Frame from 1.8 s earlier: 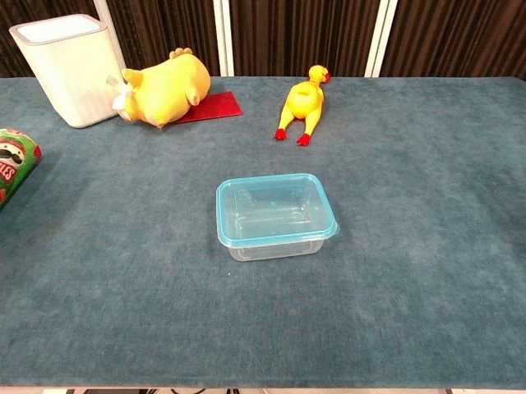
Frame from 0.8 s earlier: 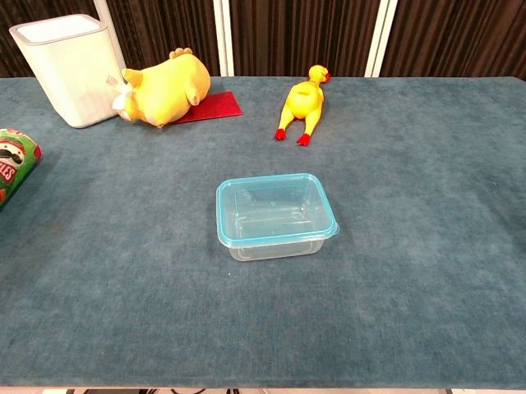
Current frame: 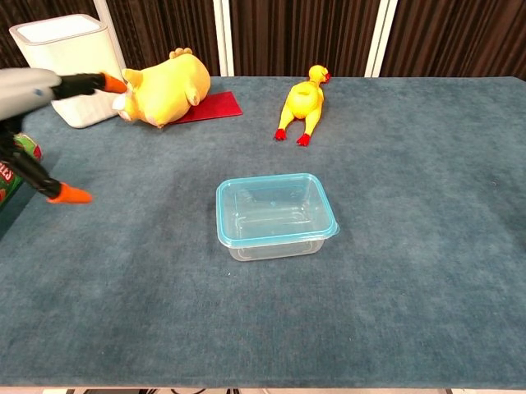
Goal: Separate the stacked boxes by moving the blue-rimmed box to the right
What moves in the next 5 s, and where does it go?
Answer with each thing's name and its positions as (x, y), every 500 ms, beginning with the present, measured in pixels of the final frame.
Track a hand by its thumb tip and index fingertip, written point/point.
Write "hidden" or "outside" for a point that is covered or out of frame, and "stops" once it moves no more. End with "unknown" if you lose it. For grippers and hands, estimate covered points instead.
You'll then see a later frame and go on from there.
clear plastic box: (276, 218) (276, 218) (276, 218) (276, 218) (281, 213) (285, 198) (285, 195) (285, 195) (286, 195) (288, 193) (292, 192)
blue translucent lid: (275, 209) (275, 209) (275, 209) (275, 209) (281, 204) (285, 191) (285, 188) (285, 188) (286, 187) (288, 185) (292, 183)
left robot hand: (90, 199)/(126, 89) (148, 222)/(178, 119) (193, 242)/(220, 144) (220, 253)/(245, 156) (247, 248)/(265, 154) (242, 221)/(255, 132) (241, 222)/(251, 137) (250, 223)/(266, 142) (264, 221)/(282, 144) (273, 224)/(290, 148) (276, 220)/(298, 150)

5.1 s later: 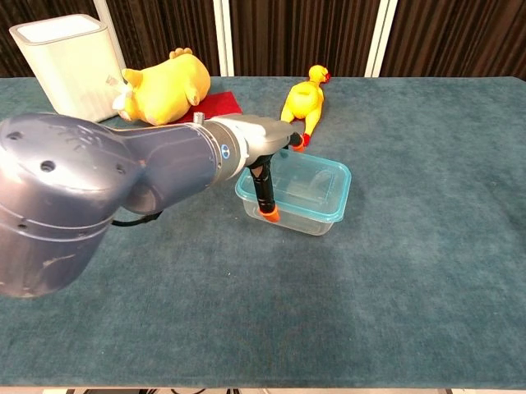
clear plastic box: (293, 191) (297, 192) (308, 200) (319, 207) (334, 209) (344, 210) (343, 210) (343, 210) (343, 211) (344, 213) (344, 209)
blue translucent lid: (293, 183) (297, 184) (308, 192) (319, 200) (334, 202) (344, 203) (343, 203) (343, 202) (343, 203) (344, 206) (344, 201)
left robot hand: (277, 219)/(300, 150) (274, 219)/(310, 151) (284, 229)/(320, 157) (297, 237)/(329, 164) (313, 240)/(342, 165) (324, 241)/(350, 166) (324, 241)/(349, 166) (324, 241)/(348, 166) (324, 243)/(349, 166) (325, 245)/(349, 169) (326, 240)/(349, 164)
right robot hand: outside outside (511, 244)/(480, 121) (475, 252)/(450, 133) (425, 258)/(407, 142) (395, 251)/(386, 138) (391, 248)/(387, 136) (393, 248)/(392, 137) (391, 251)/(392, 141) stops

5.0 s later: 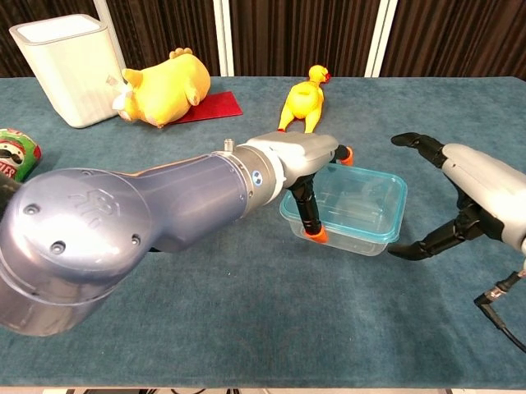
clear plastic box: (344, 209) (346, 217) (346, 218) (345, 219) (345, 219) (344, 217) (339, 216) (347, 228) (344, 219) (338, 216) (338, 217)
blue translucent lid: (344, 201) (346, 209) (346, 210) (346, 209) (345, 207) (345, 206) (341, 203) (352, 195) (352, 188) (348, 182) (353, 174)
left robot hand: (326, 240)/(349, 164) (326, 249)/(352, 172) (325, 250)/(353, 173) (325, 251)/(353, 174) (324, 251)/(353, 174) (325, 249)/(353, 173) (321, 247)/(349, 172) (328, 257)/(360, 181) (327, 246)/(360, 169) (318, 242)/(351, 165) (317, 241)/(352, 161)
right robot hand: (389, 250)/(392, 140) (387, 255)/(390, 145) (384, 253)/(388, 142) (380, 247)/(389, 139) (376, 242)/(390, 135) (374, 243)/(386, 134) (369, 237)/(381, 127) (368, 218)/(387, 112) (373, 216)/(382, 135) (375, 201)/(378, 147) (386, 182)/(380, 169)

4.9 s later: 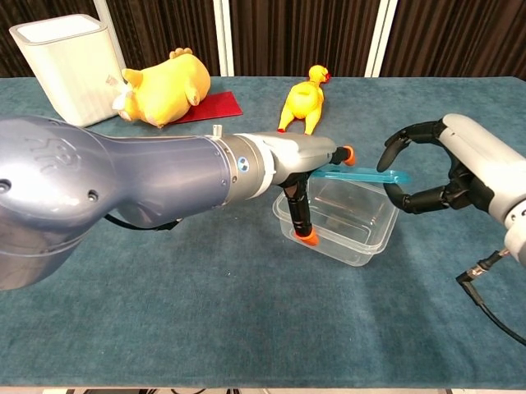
blue translucent lid: (352, 174) (357, 172) (358, 165) (361, 151) (382, 137) (437, 114) (478, 127) (474, 160) (450, 172) stops
left robot hand: (317, 243)/(352, 164) (318, 232)/(353, 150) (318, 220)/(356, 135) (307, 192)/(342, 102) (293, 162)/(325, 68) (271, 132)/(300, 35) (216, 110)/(249, 11) (125, 109)/(161, 0) (56, 122)/(89, 0) outside outside
right robot hand: (385, 183)/(380, 169) (390, 179)/(383, 168) (397, 169)/(391, 159) (399, 143)/(394, 136) (412, 113)/(408, 106) (458, 82)/(458, 68) (501, 77)/(505, 48) (519, 83)/(524, 45) outside outside outside

